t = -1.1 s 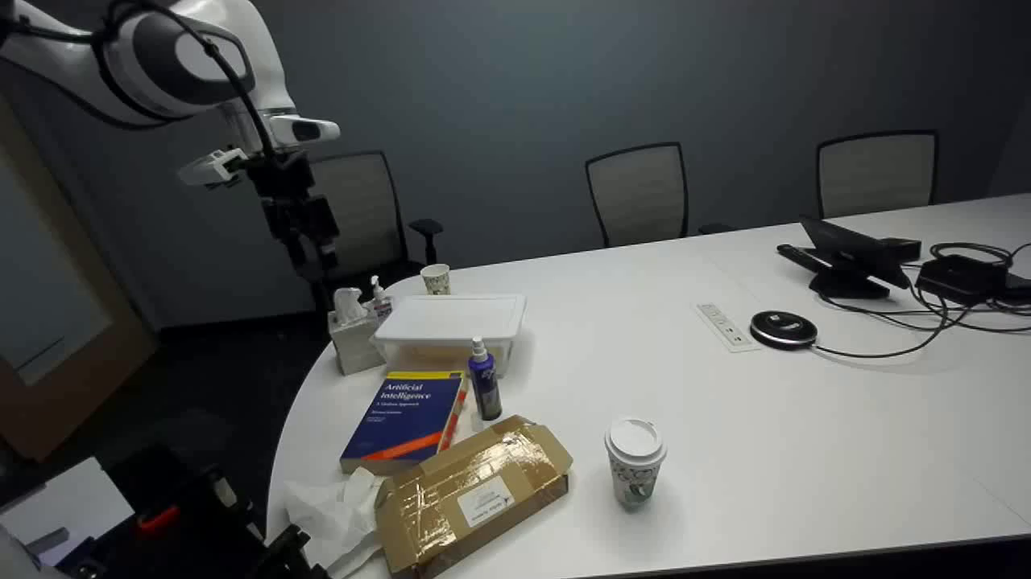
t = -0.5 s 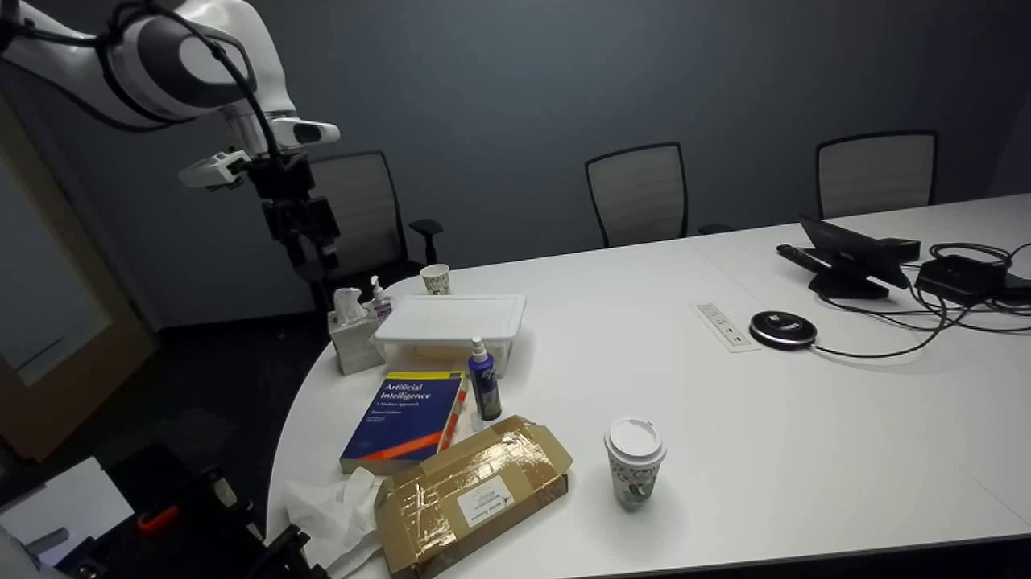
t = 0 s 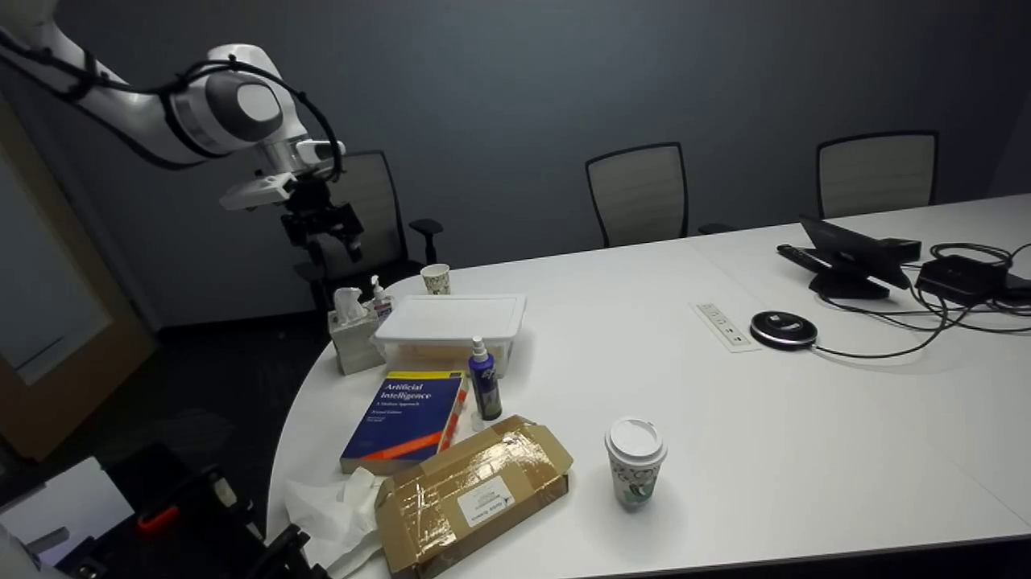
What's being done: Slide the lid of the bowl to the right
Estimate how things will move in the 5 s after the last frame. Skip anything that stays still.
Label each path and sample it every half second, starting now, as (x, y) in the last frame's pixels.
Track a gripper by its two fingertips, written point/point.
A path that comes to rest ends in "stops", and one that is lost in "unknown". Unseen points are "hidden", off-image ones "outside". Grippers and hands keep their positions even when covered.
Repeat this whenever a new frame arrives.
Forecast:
white rectangular plastic lid: (451, 318) (451, 318) (451, 318) (453, 319) (461, 320) (476, 320) (491, 320) (506, 320) stops
gripper: (358, 260)/(324, 264) (382, 285)/(349, 290) (398, 305)/(367, 311) (410, 314)/(381, 321) (421, 319)/(392, 326) (435, 318)/(408, 326) (451, 322)/(424, 329) (465, 325)/(438, 331) (463, 324)/(436, 330) (448, 315)/(420, 317) (433, 275)/(403, 277)

